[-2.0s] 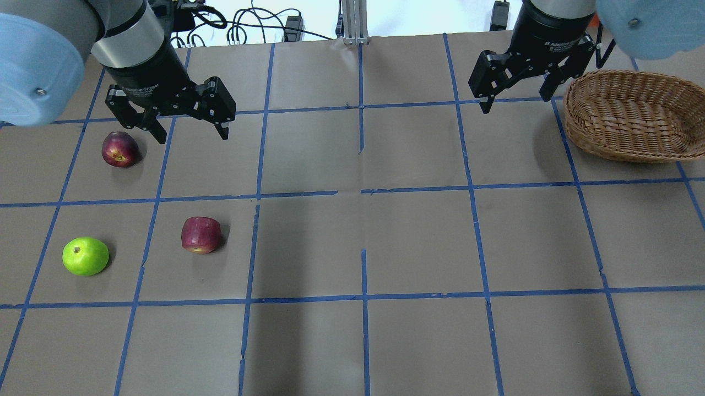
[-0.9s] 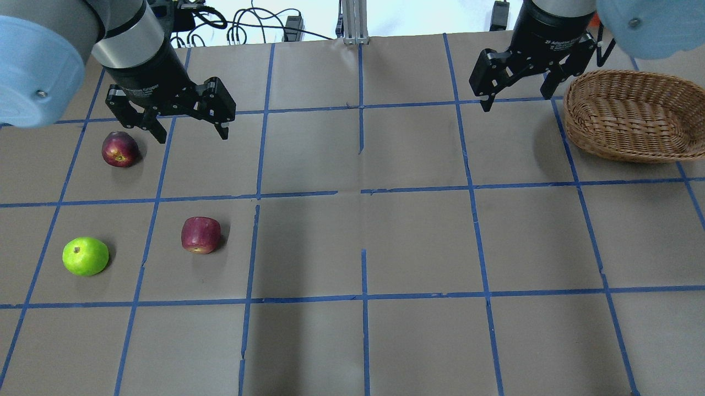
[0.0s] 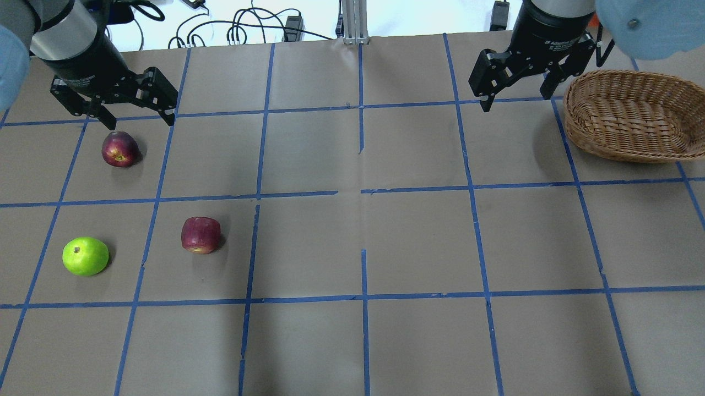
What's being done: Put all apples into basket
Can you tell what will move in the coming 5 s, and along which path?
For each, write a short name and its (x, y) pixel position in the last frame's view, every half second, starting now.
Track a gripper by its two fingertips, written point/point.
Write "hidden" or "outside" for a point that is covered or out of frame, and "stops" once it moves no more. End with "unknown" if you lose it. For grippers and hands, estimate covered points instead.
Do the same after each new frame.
red apple: (202, 234) (202, 234) (202, 234) (200, 235) (196, 235) (202, 207) (271, 176) (348, 176) (360, 185) (363, 181) (365, 178)
robot's left gripper: (119, 127)/(173, 123) (146, 183)/(191, 184) (169, 221)/(209, 223) (177, 239)/(215, 240) (181, 238)/(217, 239) (186, 213)/(219, 211) (255, 184)/(287, 173) (336, 186)/(362, 166) (340, 197)/(371, 175) (310, 177)/(345, 156) (213, 160)/(257, 149)
robot's right gripper: (486, 108)/(541, 97) (486, 108)/(541, 97) (486, 107)/(541, 96) (486, 107)/(542, 96) (486, 107)/(542, 97) (485, 108)/(540, 98) (485, 112)/(540, 101) (486, 110)/(541, 100) (487, 108)/(542, 98) (486, 110)/(541, 99) (474, 111)/(527, 102)

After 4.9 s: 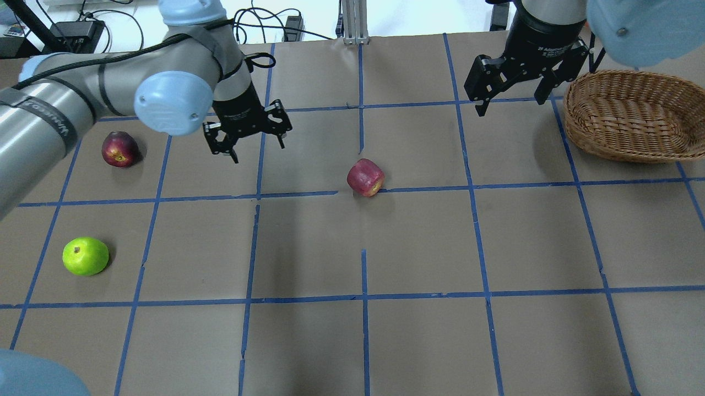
red apple: (365, 178) (365, 178) (365, 178) (365, 178) (365, 178) (368, 177) (384, 159) (523, 107) (657, 102) (690, 111) (664, 110)
green apple: (86, 256) (86, 256) (86, 256) (86, 256) (86, 256) (89, 257) (90, 256) (104, 236) (190, 192) (301, 174) (349, 179)
robot's left gripper: (240, 161)/(281, 147) (134, 173)/(180, 173) (57, 212)/(97, 221) (56, 242)/(91, 254) (67, 250)/(100, 261) (76, 255)/(109, 265) (79, 255)/(108, 264) (94, 238)/(126, 242) (173, 195)/(209, 191) (286, 183)/(317, 169) (339, 188)/(368, 173)
robot's right gripper: (480, 112)/(534, 102) (415, 114)/(460, 101) (340, 148)/(376, 129) (348, 169)/(377, 144) (349, 184)/(377, 159) (352, 188)/(379, 164) (366, 161)/(391, 143) (503, 102)/(536, 93) (641, 98)/(676, 88) (673, 105)/outside (673, 101)/outside

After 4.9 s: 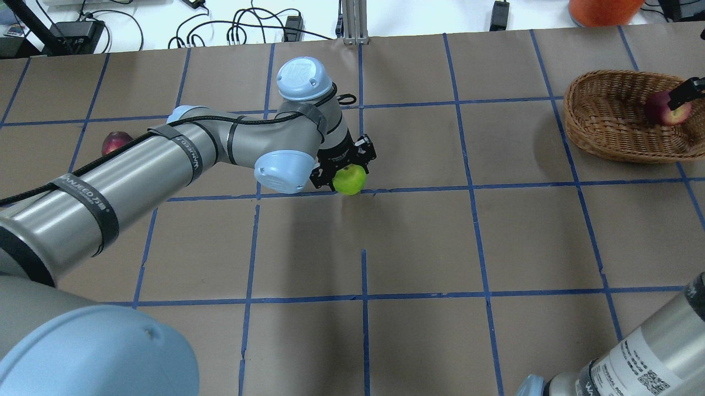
green apple: (348, 178) (352, 182) (356, 185) (356, 185) (356, 185) (358, 183) (375, 165) (392, 148) (460, 116) (587, 99) (609, 114)
dark red apple: (120, 150) hidden hidden hidden (120, 150) (120, 150) (120, 149) (120, 149) (121, 145) (146, 136) (233, 139)
robot's left gripper: (333, 188)/(363, 173) (339, 188)/(374, 170) (297, 157)/(335, 140) (195, 128)/(236, 121) (113, 128)/(153, 128) (89, 145)/(127, 144) (97, 152)/(133, 151) (100, 153)/(136, 153) (106, 149)/(137, 149) (132, 140)/(167, 135) (228, 140)/(263, 125)
robot's right gripper: (674, 104)/outside (654, 81)/(698, 72) (589, 68)/(631, 57) (476, 78)/(514, 67) (357, 131)/(398, 124) (337, 172)/(377, 169) (340, 190)/(377, 187) (345, 174)/(378, 172) (442, 114)/(478, 116) (571, 102)/(608, 96) (610, 115)/(651, 108)

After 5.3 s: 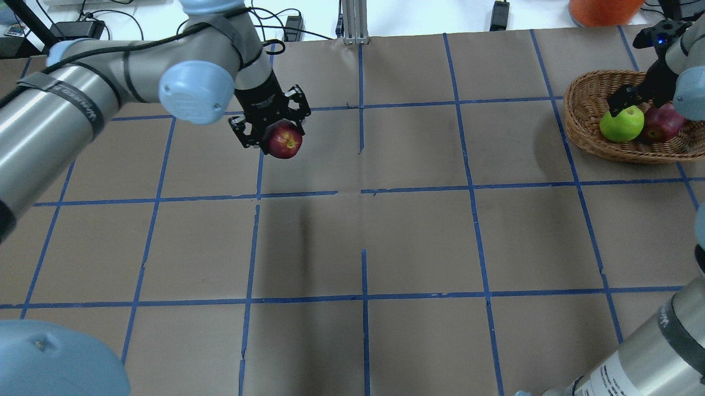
red apple: (662, 122) (684, 129) (686, 131) (686, 131) (686, 131) (686, 131) (686, 131) (686, 131) hidden hidden hidden
dark red apple: (283, 140) (349, 177) (369, 190) (372, 192) (364, 193) (360, 194) (360, 195) (371, 193) (424, 161) (479, 129) (557, 115)
robot's left gripper: (288, 159)/(319, 141) (341, 196)/(368, 176) (344, 197)/(375, 174) (329, 179)/(365, 155) (243, 151)/(291, 132) (171, 160)/(228, 154) (167, 141)/(221, 144) (158, 138)/(214, 137) stops
robot's right gripper: (619, 106)/(660, 97) (618, 109)/(659, 102) (605, 119)/(646, 118) (568, 112)/(608, 111) (460, 123)/(500, 114) (357, 172)/(391, 152) (338, 199)/(368, 177) (347, 210)/(374, 186) (350, 197)/(377, 179) (463, 131)/(497, 123) (595, 103)/(629, 92)

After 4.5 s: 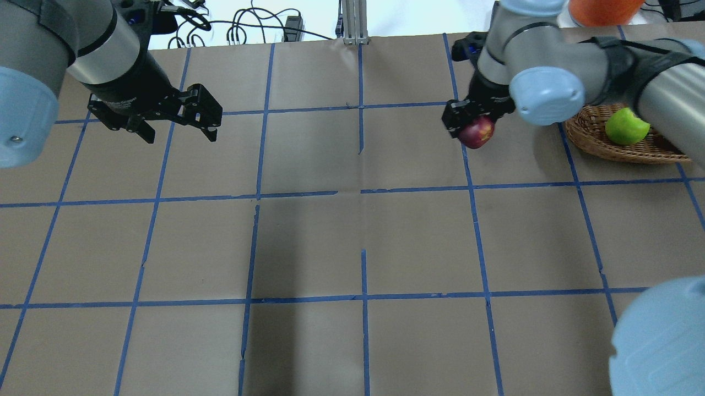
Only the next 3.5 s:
dark red apple: (475, 130) (553, 115) (622, 104) (607, 118) stops
robot's right gripper: (455, 134)/(488, 125) (593, 102)/(627, 92) (601, 110)/(634, 100) (603, 97)/(643, 88) (503, 75)/(550, 70) (428, 110)/(478, 106) (468, 129)/(519, 126) (479, 120)/(531, 116)

